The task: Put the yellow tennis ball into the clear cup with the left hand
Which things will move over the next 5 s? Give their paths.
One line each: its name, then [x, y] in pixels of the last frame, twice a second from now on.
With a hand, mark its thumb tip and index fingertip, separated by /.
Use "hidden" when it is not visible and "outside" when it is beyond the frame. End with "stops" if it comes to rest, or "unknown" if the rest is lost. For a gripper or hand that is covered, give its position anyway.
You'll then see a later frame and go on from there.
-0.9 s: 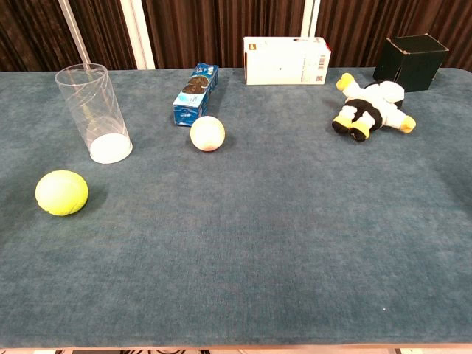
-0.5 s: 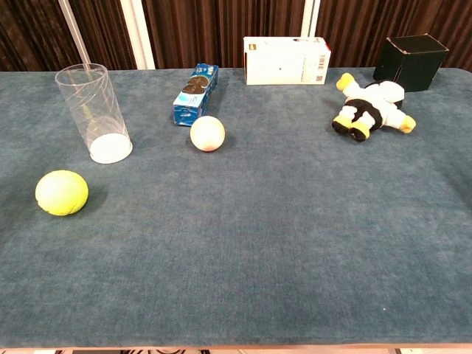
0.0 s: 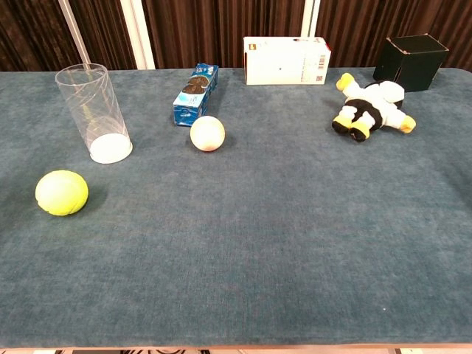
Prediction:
yellow tennis ball: [62, 192] [62, 192] [62, 192] [62, 192] [62, 192] [62, 192] [61, 191] [58, 177] [46, 120] [54, 20] [49, 1]
left robot hand: outside outside [0, 218]/[39, 136] [35, 230]/[77, 154] [57, 236]/[97, 164] [61, 228]/[98, 164] [63, 220]/[91, 174] [61, 203]/[88, 166] [52, 156]/[87, 111] [62, 48]/[86, 18] [61, 28]/[78, 0]

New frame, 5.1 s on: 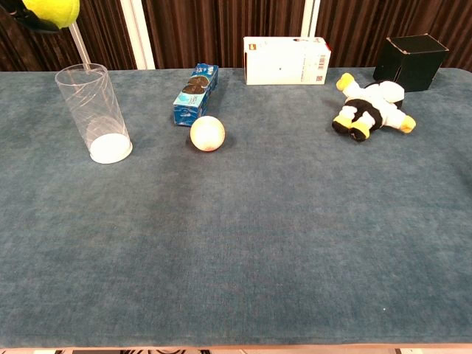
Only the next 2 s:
yellow tennis ball: [48, 1] [54, 32] [78, 82] [105, 134] [106, 136]
left robot hand: [60, 29]/[76, 0] [65, 61]/[82, 28] [72, 81]/[93, 37] [67, 72]/[90, 16] [53, 47]/[72, 0]

